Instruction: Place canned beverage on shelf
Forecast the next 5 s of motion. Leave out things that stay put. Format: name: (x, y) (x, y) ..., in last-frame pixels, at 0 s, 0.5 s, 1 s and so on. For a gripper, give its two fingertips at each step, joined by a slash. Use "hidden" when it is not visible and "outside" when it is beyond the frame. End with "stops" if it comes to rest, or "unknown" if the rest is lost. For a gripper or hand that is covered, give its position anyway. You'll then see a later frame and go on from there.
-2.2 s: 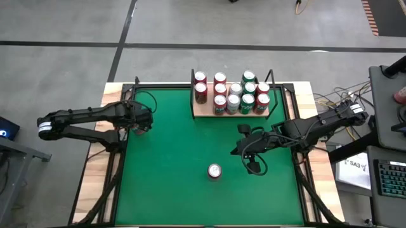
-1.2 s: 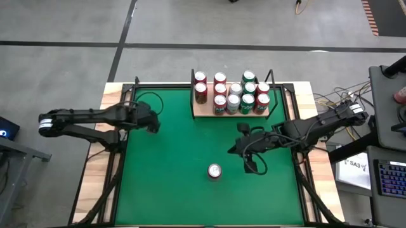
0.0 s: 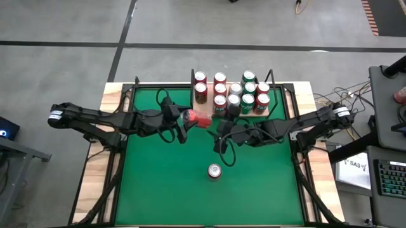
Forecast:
red soda can: (197, 118) (202, 117) (210, 118) (218, 119) (222, 126) (222, 128) (220, 128) (211, 119) (203, 119) stops
robot's left gripper: (192, 108)/(198, 119) (197, 107)/(203, 120) (207, 107)/(213, 120) (205, 105)/(210, 122) (203, 115)/(205, 132) (213, 121)/(215, 138) (220, 120)/(223, 136) (206, 109)/(212, 121) (202, 111)/(207, 124) stops
robot's right gripper: (207, 129)/(212, 116) (206, 129)/(212, 112) (208, 127)/(213, 112) (221, 124)/(225, 111) (220, 131)/(224, 118) (213, 136)/(216, 123) (213, 136)/(215, 123) (219, 130)/(225, 113) (208, 126)/(215, 108) (199, 122)/(208, 106) (200, 121)/(206, 109)

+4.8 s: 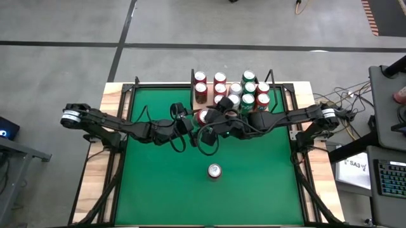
red soda can: (202, 118) (202, 118) (207, 111) (230, 75) (259, 56) (261, 63) (259, 68) (259, 71) (259, 74) (259, 78) (259, 79)
robot's left gripper: (202, 111)/(208, 124) (203, 112)/(209, 125) (200, 108)/(208, 126) (190, 104)/(197, 122) (182, 96)/(187, 115) (173, 79)/(179, 97) stops
robot's right gripper: (199, 122)/(207, 106) (200, 121)/(206, 109) (204, 116)/(210, 104) (224, 78)/(231, 67) (255, 51)/(263, 46) (257, 57)/(266, 53) (254, 62)/(262, 58) (253, 66)/(262, 61) (255, 72)/(264, 67) (255, 76)/(264, 71) (254, 78)/(263, 72)

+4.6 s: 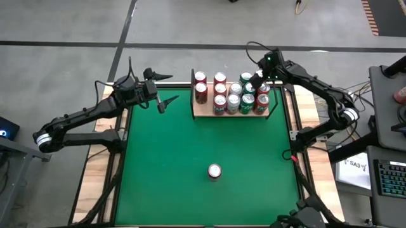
robot's left gripper: (173, 77)/(179, 95) (173, 77)/(179, 95) (175, 81)/(179, 99) (175, 81)/(179, 99) (175, 81)/(180, 99) (178, 87)/(181, 104) (180, 90)/(182, 108) (180, 93)/(183, 108) stops
robot's right gripper: (255, 77)/(263, 72) (254, 78)/(264, 72) (254, 79)/(264, 72) (255, 75)/(266, 69) (254, 67)/(265, 62) (246, 79)/(256, 72) (253, 90)/(260, 87) (265, 88)/(265, 88) (262, 88)/(262, 88) (259, 88)/(259, 88) (259, 83)/(259, 83)

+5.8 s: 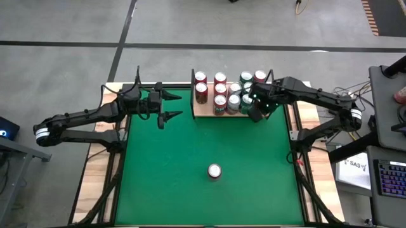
robot's left gripper: (182, 98)/(183, 111) (182, 97)/(183, 110) (182, 97)/(183, 110) (182, 97)/(183, 110) (182, 97)/(183, 110) (183, 103)/(183, 116) (190, 123)/(188, 137) (201, 143)/(199, 157) (207, 157)/(206, 171) (209, 164)/(208, 177) (209, 164)/(207, 178)
robot's right gripper: (261, 109)/(261, 109) (266, 112)/(266, 112) (264, 107)/(265, 107) (264, 106)/(264, 106) (264, 107)/(264, 107) (261, 106)/(261, 106) (239, 114)/(239, 114) (236, 134)/(236, 134) (232, 158)/(232, 158) (227, 163)/(227, 163) (224, 170)/(225, 162)

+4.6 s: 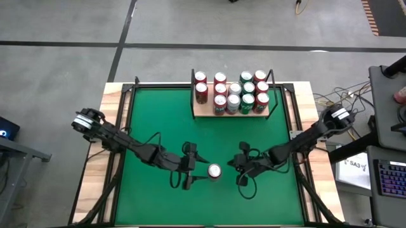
dark red soda can: (214, 172) (214, 172) (214, 172) (216, 168) (218, 164) (218, 163) (216, 162) (213, 162) (212, 164) stops
robot's left gripper: (209, 164)/(208, 178) (208, 164)/(207, 178) (208, 167)/(207, 180) (209, 168)/(207, 180) (212, 167)/(209, 180) (212, 161)/(213, 175) (207, 159)/(208, 172) (207, 159)/(209, 172) (207, 157)/(209, 173) (209, 156)/(211, 172) (209, 153)/(212, 169)
robot's right gripper: (227, 164)/(227, 163) (224, 172)/(225, 162) (216, 181)/(216, 165) (214, 179)/(214, 167) (216, 168)/(218, 156) (216, 168)/(218, 156) (214, 167)/(217, 156) (211, 166)/(214, 155) (208, 169)/(212, 157) stops

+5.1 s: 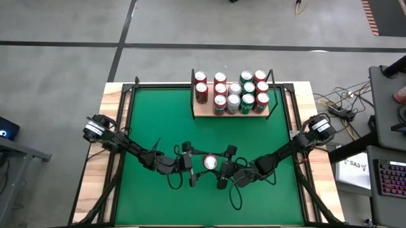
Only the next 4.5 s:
dark red soda can: (210, 161) (210, 161) (209, 158) (206, 129) (204, 118) (203, 114) (201, 111) stops
robot's left gripper: (209, 153)/(212, 169) (210, 154)/(212, 169) (208, 150)/(211, 164) (204, 123)/(210, 136) (202, 112)/(210, 121) (200, 108)/(209, 116) (198, 105)/(207, 112) (198, 105)/(207, 111) stops
robot's right gripper: (207, 166)/(210, 154) (206, 166)/(210, 154) (207, 167)/(211, 152) (218, 154)/(225, 138) (223, 138)/(232, 124) (222, 126)/(233, 113) (222, 123)/(233, 111) (219, 123)/(229, 110) stops

